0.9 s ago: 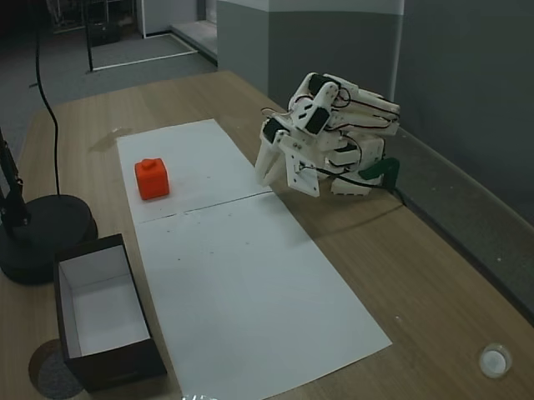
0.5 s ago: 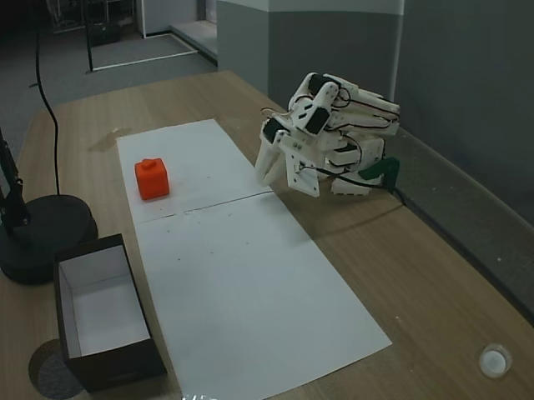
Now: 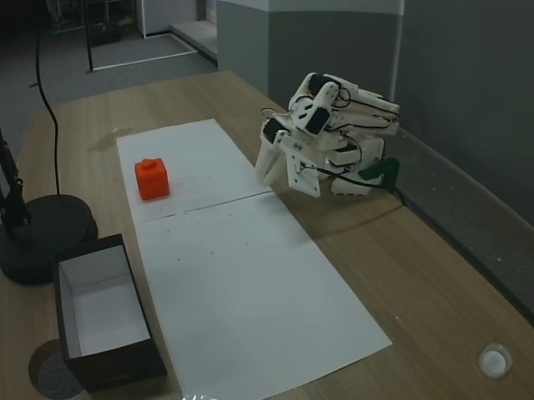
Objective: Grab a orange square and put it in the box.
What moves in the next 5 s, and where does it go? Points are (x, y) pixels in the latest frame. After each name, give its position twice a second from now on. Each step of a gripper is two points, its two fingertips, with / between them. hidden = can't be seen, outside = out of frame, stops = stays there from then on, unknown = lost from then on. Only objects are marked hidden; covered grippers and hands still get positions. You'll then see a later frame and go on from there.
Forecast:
orange cube: (152, 179) (152, 179) (152, 179) (152, 179) (154, 180) (151, 175) (149, 152) (131, 184) (113, 235) (107, 234) (101, 301)
white robot gripper: (259, 181)/(264, 184) (219, 115)/(231, 132) (172, 119)/(207, 133) (138, 153)/(183, 158) (138, 168)/(173, 171) (135, 170)/(169, 169) (139, 138)/(176, 144) (123, 167)/(161, 176) (101, 222)/(141, 226) (95, 221)/(133, 226) (90, 197)/(130, 206)

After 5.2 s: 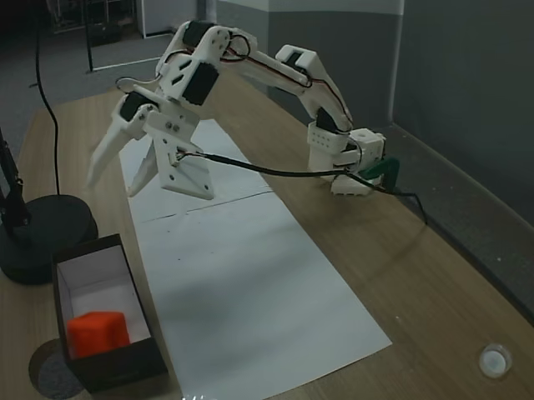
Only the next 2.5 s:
orange cube: (98, 335) (110, 330) (116, 323) stops
white robot gripper: (88, 187)/(129, 196) outside outside (297, 14)/(296, 20) (245, 96)/(246, 102) (248, 163)/(253, 167)

